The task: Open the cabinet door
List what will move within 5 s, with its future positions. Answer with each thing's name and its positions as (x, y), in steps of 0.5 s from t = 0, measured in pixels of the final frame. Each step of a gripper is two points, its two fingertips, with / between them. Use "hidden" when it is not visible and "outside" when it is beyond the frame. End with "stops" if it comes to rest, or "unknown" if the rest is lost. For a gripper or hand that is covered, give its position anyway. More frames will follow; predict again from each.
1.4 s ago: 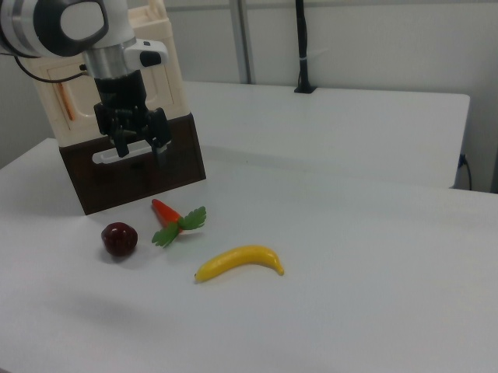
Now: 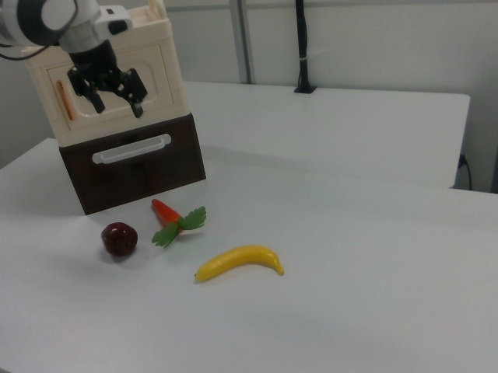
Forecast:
gripper: (139, 115)/(103, 111) (109, 96)/(72, 97) (93, 95)/(56, 97) (90, 96)/(53, 99) (90, 97)/(53, 100) (89, 96)/(52, 99) (82, 99)/(50, 103) (74, 100)/(54, 102) (71, 97)/(58, 99) (67, 98)/(62, 98) (67, 101)/(62, 102)

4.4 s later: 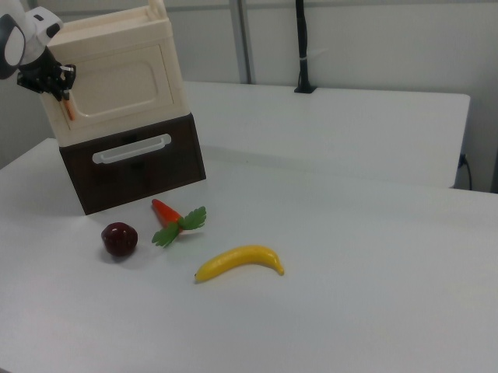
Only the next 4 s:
cream cabinet door with orange handle: (111, 86) (111, 88) (110, 91) (110, 92) (110, 93) (110, 94) (114, 94) (145, 96) (173, 97)
gripper: (67, 97)/(62, 98) (67, 100)/(62, 100) (65, 106)/(59, 107) (87, 110)/(55, 112) (80, 85)/(40, 86) (42, 61)/(2, 63) (56, 81)/(18, 83) (101, 91)/(64, 91) (135, 110)/(101, 108)

